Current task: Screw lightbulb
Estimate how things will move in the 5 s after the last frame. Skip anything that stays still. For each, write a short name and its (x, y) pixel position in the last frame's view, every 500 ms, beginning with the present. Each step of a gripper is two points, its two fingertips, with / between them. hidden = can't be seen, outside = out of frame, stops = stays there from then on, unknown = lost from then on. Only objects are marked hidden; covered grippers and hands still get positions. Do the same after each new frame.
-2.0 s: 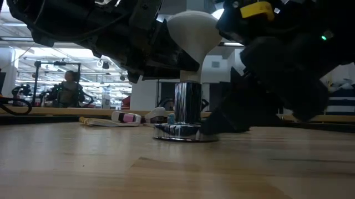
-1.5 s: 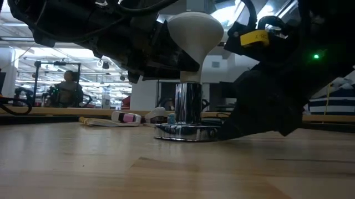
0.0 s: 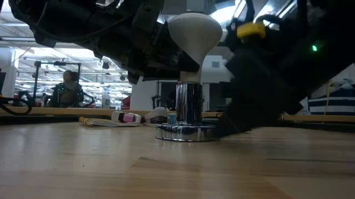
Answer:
black power cord with plug: (221, 123) (218, 123) (213, 122) (196, 121) (191, 121) (191, 121) (191, 121) (191, 121) (189, 121) (185, 121) (181, 121)
robot's right gripper: (212, 124)/(220, 121) (218, 125)/(227, 122) (214, 123)/(220, 117) (218, 120)/(224, 113) (223, 88)/(228, 86) (213, 112)/(218, 109) (204, 111)/(211, 107) (205, 106)/(212, 101) (205, 101)/(208, 94) (203, 121)/(206, 112) (229, 126)/(232, 117)

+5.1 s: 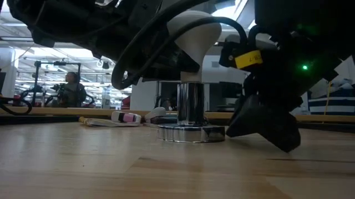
white lightbulb: (194, 44) (195, 45) (196, 45) (195, 45) (194, 44) (194, 44) (195, 46) (197, 51) stops
black power cord with plug: (180, 121) (180, 121) (180, 121) (171, 121) (160, 122) (150, 122) (150, 122) (151, 122) (150, 122) (147, 122) (147, 122)
robot's left gripper: (189, 76)/(196, 69) (189, 76)/(196, 69) (191, 76)/(197, 70) (190, 77)/(197, 71) (190, 77)/(196, 71) (190, 77)/(196, 70) (191, 78)/(198, 72) (193, 78)/(200, 73) (193, 78)/(200, 72) (192, 81)/(199, 75) (192, 81)/(199, 76)
robot's right gripper: (229, 124)/(233, 115) (231, 101)/(234, 94) (200, 89)/(204, 83) (201, 118)/(203, 109) (214, 123)/(217, 114) (216, 115)/(221, 106) (227, 96)/(230, 89) (217, 95)/(219, 87) (212, 121)/(215, 110) (219, 114)/(220, 103) (222, 109)/(223, 98)

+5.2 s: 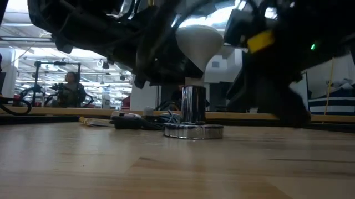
black power cord with plug: (147, 122) (148, 122) (148, 122) (148, 122) (148, 122) (146, 122) (143, 122) (145, 122) (145, 122) (142, 122) (139, 123)
robot's right gripper: (228, 99)/(228, 88) (268, 22)/(264, 16) (275, 17)/(278, 18) (224, 85)/(228, 88) (203, 111)/(208, 110) (214, 118)/(220, 115) (214, 113)/(221, 109) (208, 75)/(214, 74) (217, 100)/(221, 95) (216, 121)/(221, 114) (215, 118)/(222, 113)

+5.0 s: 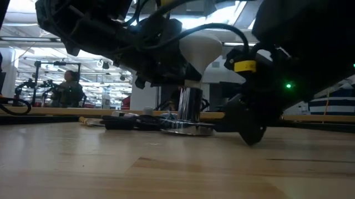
chrome lamp base with socket: (189, 116) (194, 116) (194, 117) (194, 117) (194, 117) (194, 117) (194, 117) (192, 117) (199, 116) (195, 117) (195, 117)
black power cord with plug: (139, 123) (110, 134) (103, 144) (103, 144) (103, 144) (123, 140) (223, 124) (283, 117) (294, 127) (297, 126) (297, 126)
robot's right gripper: (215, 118)/(222, 113) (213, 115)/(219, 109) (212, 79)/(218, 78) (200, 82)/(208, 91) (183, 71)/(192, 81) (170, 109)/(181, 115) (201, 135)/(210, 135) (243, 125)/(247, 117) (236, 99)/(240, 90) (227, 77)/(230, 67) (210, 104)/(214, 96)

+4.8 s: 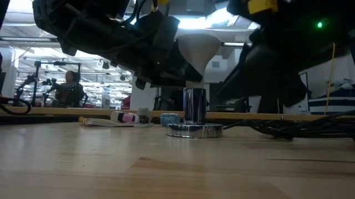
black power cord with plug: (297, 126) (297, 126) (304, 126) (305, 126) (305, 126) (302, 126) (289, 125) (274, 125) (260, 125) stops
robot's right gripper: (218, 86)/(221, 79) (207, 121)/(212, 112) (219, 122)/(226, 114) (224, 117)/(231, 110) (207, 115)/(213, 108) (209, 122)/(215, 114) (217, 116)/(223, 108) (222, 113)/(227, 104) (223, 107)/(227, 98) (248, 92)/(248, 84) (221, 113)/(225, 105)

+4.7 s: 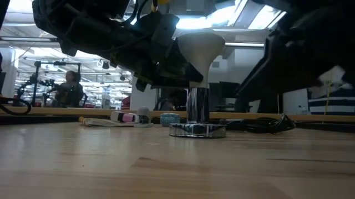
robot's left gripper: (194, 83)/(201, 78) (194, 83)/(201, 77) (194, 83)/(200, 77) (192, 87)/(198, 82) (192, 87)/(198, 82) (191, 87)/(202, 77) (188, 88)/(199, 81) (150, 85)/(157, 80) (147, 47)/(149, 33) outside (95, 4)/outside
robot's right gripper: (237, 87)/(239, 81) (215, 115)/(220, 106) (217, 117)/(222, 108) (223, 110)/(228, 101) (222, 107)/(227, 97) (237, 102)/(239, 92) (240, 105)/(242, 95) (242, 105)/(244, 96) (248, 9)/(247, 2) outside outside

